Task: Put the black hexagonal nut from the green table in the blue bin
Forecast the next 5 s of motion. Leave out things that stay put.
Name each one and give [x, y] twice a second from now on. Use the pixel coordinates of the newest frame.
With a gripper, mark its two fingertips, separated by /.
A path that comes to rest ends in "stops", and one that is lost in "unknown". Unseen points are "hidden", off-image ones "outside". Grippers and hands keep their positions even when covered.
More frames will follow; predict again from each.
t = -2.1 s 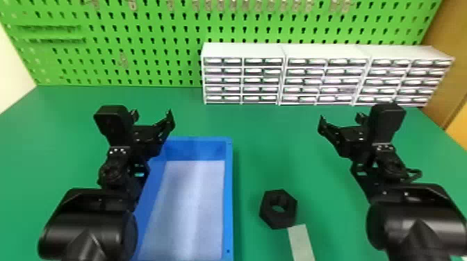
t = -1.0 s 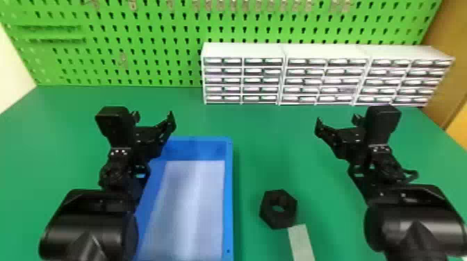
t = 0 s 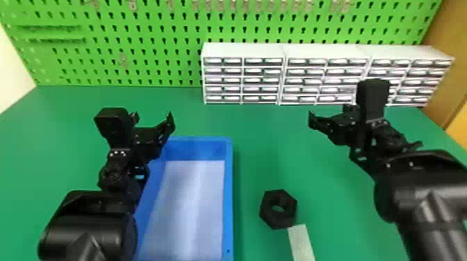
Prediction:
robot's right gripper: [310, 113]/[341, 107] [300, 113]/[329, 100] [289, 130]/[314, 114] [281, 153]/[303, 135] [274, 177]/[293, 157] [274, 194]/[291, 172] [275, 198]/[292, 177] [275, 204]/[291, 181] [276, 206]/[291, 185] [280, 201]/[285, 194] [281, 200]/[285, 194]

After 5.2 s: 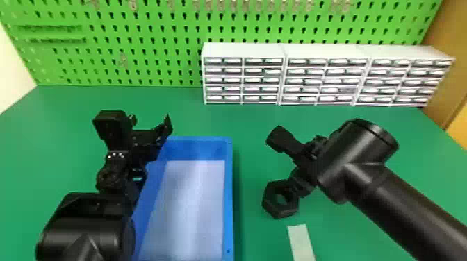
black hexagonal nut: [280, 199] [284, 170] [284, 139] [250, 128] [216, 138] [187, 155] [171, 175] [172, 188] [180, 172] [181, 166] [180, 168]
robot's right gripper: [283, 193]/[287, 189] [290, 165]/[294, 161] [287, 134]/[291, 130] [251, 122]/[255, 118] [217, 128]/[220, 123] [186, 148]/[189, 143] [173, 168]/[177, 162] [171, 178]/[178, 166] [172, 183]/[189, 157] [176, 178]/[193, 153] [184, 149]/[203, 130]

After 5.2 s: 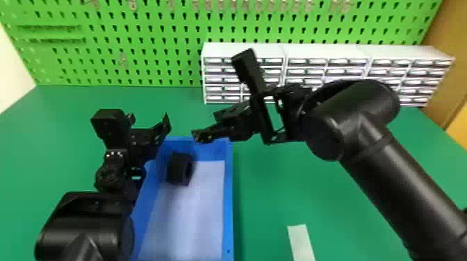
robot's right gripper: [193, 135]/[213, 118] [229, 106]/[250, 96] [258, 91]/[280, 84] [282, 91]/[306, 86] [302, 97]/[329, 93] [310, 106]/[341, 103] [315, 112]/[346, 111] [317, 114]/[349, 113] [315, 117]/[348, 115] stops

